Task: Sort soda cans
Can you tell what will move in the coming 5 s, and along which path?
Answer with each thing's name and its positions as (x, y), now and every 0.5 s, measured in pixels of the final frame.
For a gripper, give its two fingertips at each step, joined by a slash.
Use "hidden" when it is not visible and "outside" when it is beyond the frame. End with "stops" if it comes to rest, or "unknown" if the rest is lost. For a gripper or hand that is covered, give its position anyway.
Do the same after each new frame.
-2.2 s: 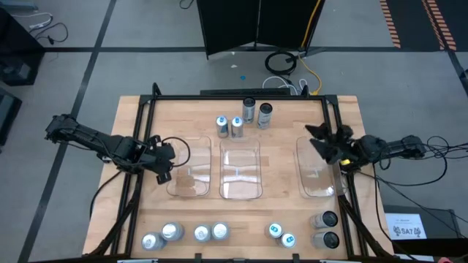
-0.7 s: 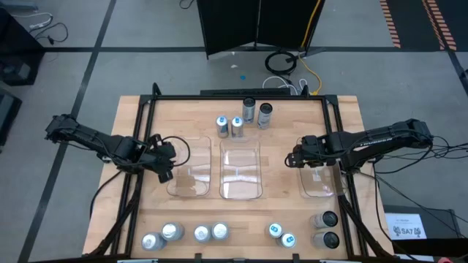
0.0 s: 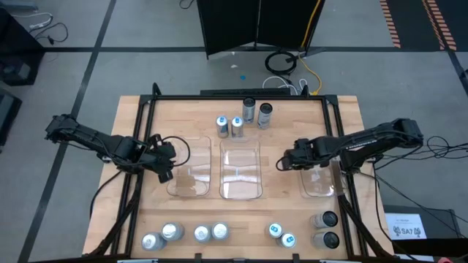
clear plastic bin: (316, 167) (309, 160) (302, 163) (294, 166) (288, 168) stops
robot's right gripper: (296, 165)/(297, 165) (285, 159)/(285, 159) (271, 161)/(271, 161) (264, 163)/(264, 163) (265, 165)/(265, 165) (263, 166)/(265, 166) (261, 163)/(266, 163) (273, 170)/(277, 168) (284, 175)/(287, 171) (278, 170)/(281, 166) (272, 159)/(274, 154)

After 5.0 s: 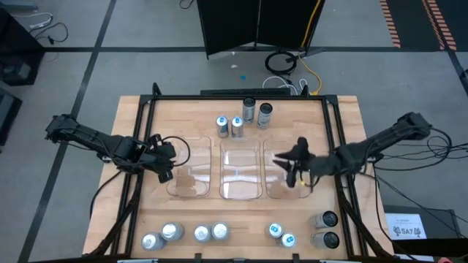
robot's left gripper: (174, 155)/(176, 161) (174, 155)/(176, 161) (175, 155)/(176, 161) (178, 156)/(180, 162) (178, 156)/(180, 162) (181, 155)/(183, 161) (182, 155)/(185, 160) (185, 153)/(188, 162) (184, 152)/(189, 162) (185, 157)/(188, 166) (176, 176)/(182, 185)
robot's right gripper: (272, 159)/(274, 154) (270, 149)/(272, 145) (271, 149)/(273, 145) (271, 153)/(277, 143) (266, 159)/(275, 146) (266, 170)/(273, 155) (266, 173)/(273, 158) stops

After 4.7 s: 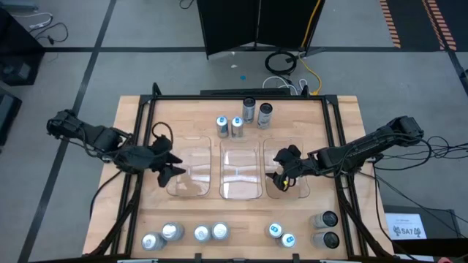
robot's left gripper: (183, 162)/(187, 171) (168, 180)/(175, 188) (149, 189)/(159, 195) (138, 202)/(149, 207) (139, 223)/(151, 227) (142, 226)/(153, 232) (142, 220)/(151, 227) (144, 217)/(154, 223) (145, 216)/(155, 223) (143, 214)/(154, 221) (146, 212)/(156, 218)

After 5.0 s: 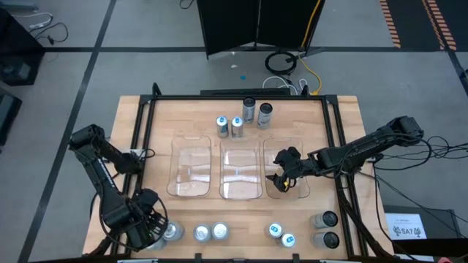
robot's left gripper: (146, 212)/(156, 218) (150, 209)/(161, 215) (154, 208)/(169, 218) (151, 211)/(167, 222) (143, 217)/(160, 227) (143, 232)/(160, 239) (142, 236)/(159, 244) (144, 236)/(160, 244) (145, 238)/(161, 248) (146, 238)/(159, 246) (138, 231)/(152, 239)

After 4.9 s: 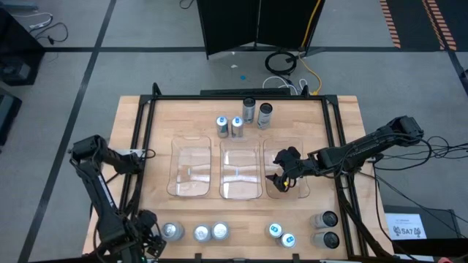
light blue soda can: (150, 239) (139, 217) (158, 175) (176, 153) (187, 146) (185, 148) stops
robot's left gripper: (141, 236)/(155, 244) (127, 208)/(142, 215) (147, 171)/(160, 177) (165, 142)/(177, 150) (181, 139)/(190, 149) (178, 144)/(187, 154) (179, 145)/(188, 154) (179, 145)/(188, 154) (180, 144)/(189, 153) (179, 142)/(191, 154) (172, 139)/(184, 151)

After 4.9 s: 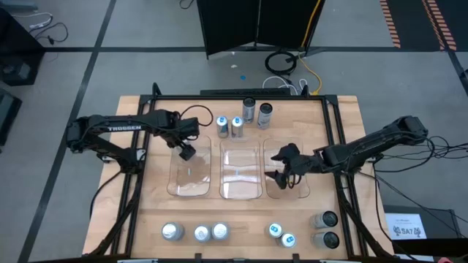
robot's left gripper: (174, 140)/(186, 152) (169, 136)/(180, 149) (168, 138)/(179, 151) (165, 139)/(176, 151) (172, 142)/(182, 156) (174, 145)/(184, 160) stops
robot's right gripper: (264, 172)/(271, 158) (248, 153)/(256, 136) (236, 137)/(248, 125) (233, 127)/(245, 117) (234, 122)/(246, 114) (232, 121)/(244, 113) (233, 120)/(245, 112) (230, 125)/(242, 116) stops

